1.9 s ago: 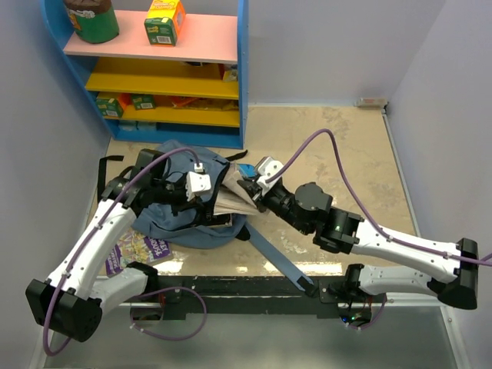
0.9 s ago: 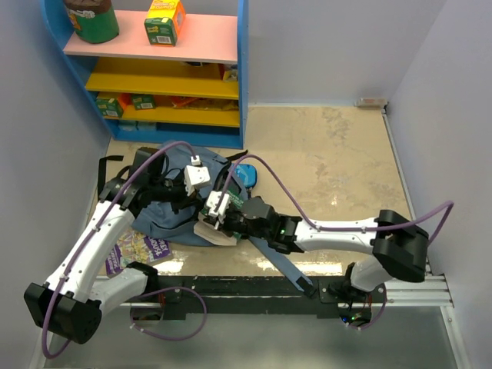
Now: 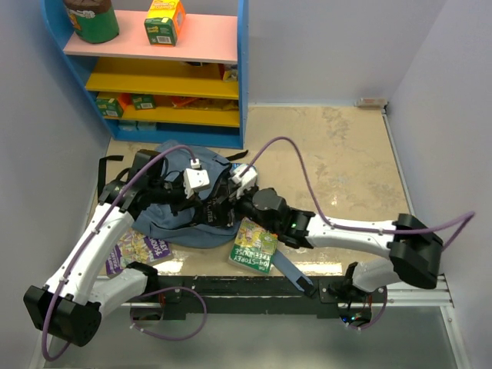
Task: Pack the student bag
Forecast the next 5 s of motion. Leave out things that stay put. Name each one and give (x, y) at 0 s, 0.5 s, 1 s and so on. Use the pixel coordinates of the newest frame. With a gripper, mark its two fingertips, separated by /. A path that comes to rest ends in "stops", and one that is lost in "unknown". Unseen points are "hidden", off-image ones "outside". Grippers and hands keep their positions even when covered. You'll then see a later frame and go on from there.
green Treehouse book: (256, 240) (257, 238) (254, 239) (243, 242) (239, 247) (242, 243) (237, 218) (230, 205) (218, 193) (210, 203) (205, 207)
robot's right gripper: (210, 206)/(231, 189) (267, 215)/(292, 218) (259, 222)/(278, 229) (250, 225)/(256, 228) (250, 230)/(252, 231) (254, 225)/(255, 227) (249, 198)/(249, 200) (242, 182)/(243, 182) (229, 186)/(231, 187) (228, 196)/(231, 197) (205, 194)/(216, 195)

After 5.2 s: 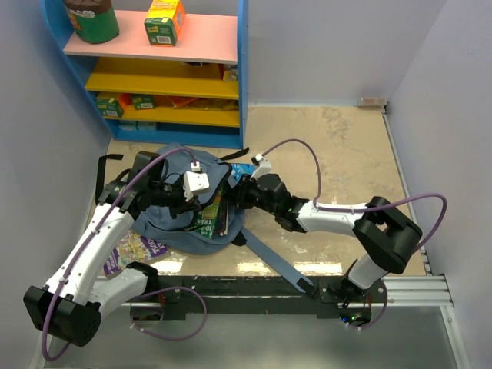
blue-grey backpack: (185, 200) (185, 200) (179, 200) (173, 201) (178, 197) (186, 192) (187, 188) (188, 185) (189, 184) (193, 182) (194, 181)
green Treehouse book: (205, 206) (204, 206) (198, 205) (193, 204) (200, 197) (211, 187) (209, 186) stops
purple Treehouse book: (134, 250) (134, 250) (128, 249) (121, 249) (119, 248) stops
dark Tale of Two Cities book: (208, 209) (208, 209) (202, 207) (197, 206) (205, 198) (217, 187) stops
blue pencil case: (230, 175) (230, 175) (230, 175) (230, 175) (232, 168) (234, 160) stops
robot's left gripper: (202, 206)/(202, 206) (202, 206)/(202, 206) (201, 204)/(201, 204) (201, 202)/(201, 202) (209, 187)/(209, 187) (220, 171)/(220, 171) (215, 172)/(215, 172) (213, 170)/(213, 170) (215, 167)/(215, 167) stops
robot's right gripper: (224, 195)/(226, 195) (228, 217)/(229, 217) (215, 212)/(215, 212) (211, 200)/(218, 199) (218, 210)/(226, 202) (186, 244)/(192, 233) (161, 246)/(166, 232) (150, 235)/(157, 219) (139, 240)/(145, 217) (129, 241)/(135, 216) (136, 248)/(145, 225)

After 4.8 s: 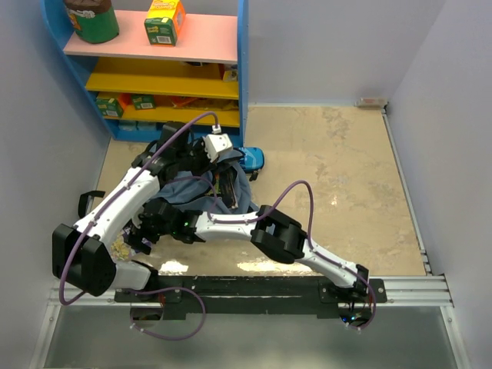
blue-grey backpack: (194, 181) (194, 181) (192, 181) (185, 184) (181, 179) stops
robot's left gripper: (217, 165)/(217, 165) (218, 164)/(218, 164) (217, 162)/(217, 162) (219, 164)/(219, 164) (203, 132)/(218, 153) (126, 146)/(150, 164) (78, 221)/(102, 232) (80, 256)/(107, 259) (80, 254)/(107, 256) (94, 238)/(116, 249) (78, 229)/(105, 231)
robot's right gripper: (133, 246)/(141, 222) (139, 248)/(150, 228) (145, 232)/(145, 232) (190, 234)/(190, 234) (165, 226)/(168, 222) (159, 228)/(167, 220) (165, 223)/(172, 217) (171, 215)/(178, 209) (171, 216)/(178, 209) (167, 229)/(175, 221) (171, 233)/(179, 224)

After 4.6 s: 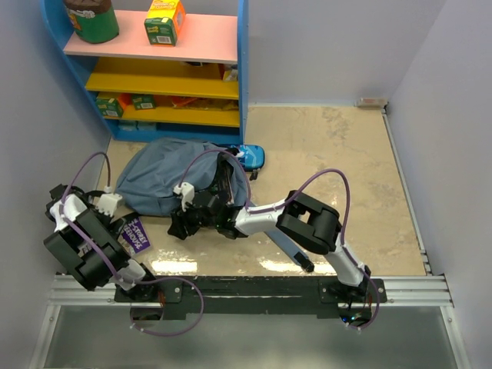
purple Treehouse book: (118, 241) (118, 241) (118, 241) (118, 241) (118, 241) (127, 239) (146, 242) (158, 249) (164, 250) (167, 251) (167, 251)
robot's left gripper: (93, 237)/(116, 248) (68, 236)/(97, 235) (83, 255)/(109, 250) (85, 253)/(113, 248) (88, 244)/(113, 246) (93, 232)/(117, 243) (126, 219)/(145, 234) (141, 230)/(154, 246) (106, 218)/(125, 233) (123, 221)/(139, 242) (132, 226)/(145, 247)
robot's right gripper: (169, 231)/(176, 223) (173, 234)/(181, 225) (175, 234)/(182, 225) (176, 233)/(183, 225) (175, 233)/(183, 225) (175, 233)/(183, 225) (178, 236)/(186, 227) (194, 232)/(203, 221) (201, 240)/(208, 231) (209, 245)/(217, 237) (212, 242)/(220, 234)

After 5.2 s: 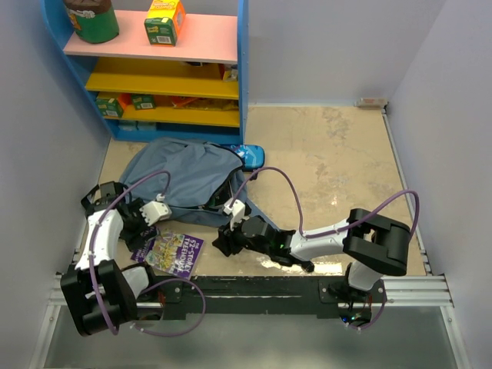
purple Treehouse book: (168, 251) (168, 251) (168, 251) (168, 251) (168, 251) (168, 251) (182, 255) (193, 258) (194, 258) (194, 258) (200, 252)
robot's left gripper: (131, 225)/(141, 246) (122, 235)/(122, 235) (119, 232)/(119, 232) (79, 191)/(96, 208) (119, 223)/(123, 240) (130, 239)/(132, 248) (160, 234)/(159, 239) (180, 237)/(179, 241) (169, 220)/(168, 225) (160, 240)/(158, 246) (174, 243)/(171, 248)
robot's right gripper: (212, 243)/(220, 235) (213, 243)/(220, 235) (213, 244)/(221, 235) (213, 244)/(222, 235) (213, 244)/(221, 235) (213, 244)/(221, 235) (213, 244)/(222, 234) (235, 246)/(240, 242) (231, 260)/(235, 257) (228, 259)/(232, 255) (235, 246)/(242, 241)

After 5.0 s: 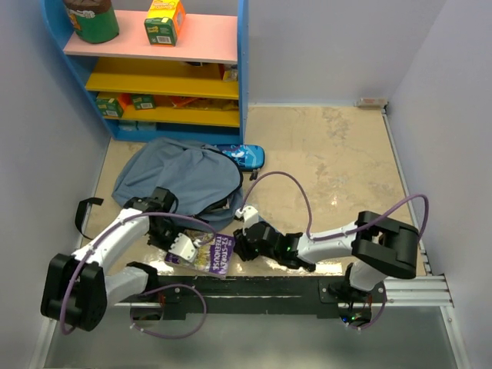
blue-grey backpack: (178, 185) (178, 184) (178, 184) (178, 184) (178, 184) (178, 184) (178, 184) (173, 188) (168, 191) (165, 192) (162, 193)
green Treehouse book: hidden hidden hidden hidden hidden (198, 185) (196, 185) (190, 190) (183, 194) hidden hidden
purple Treehouse book: (200, 252) (211, 249) (215, 248) (215, 248) (215, 248) (220, 247) (231, 235) (231, 222) (225, 210) (205, 201) (195, 198)
robot's left gripper: (173, 242)/(169, 248) (217, 232)/(214, 238) (215, 186)/(215, 216) (217, 182)/(220, 210) (216, 186)/(217, 191) (209, 182)/(209, 182) (193, 168)/(193, 168) (184, 175)/(184, 175) (179, 182)/(179, 183) (178, 185)/(178, 185) (170, 180)/(170, 180)
robot's right gripper: (233, 248)/(239, 243) (241, 230)/(254, 218) (230, 267)/(239, 243) (226, 270)/(234, 246) (213, 270)/(217, 249) (208, 263)/(208, 262) (228, 239)/(229, 238) (242, 207)/(242, 206) (210, 209)/(211, 208) (187, 205)/(187, 205) (173, 214)/(181, 194)

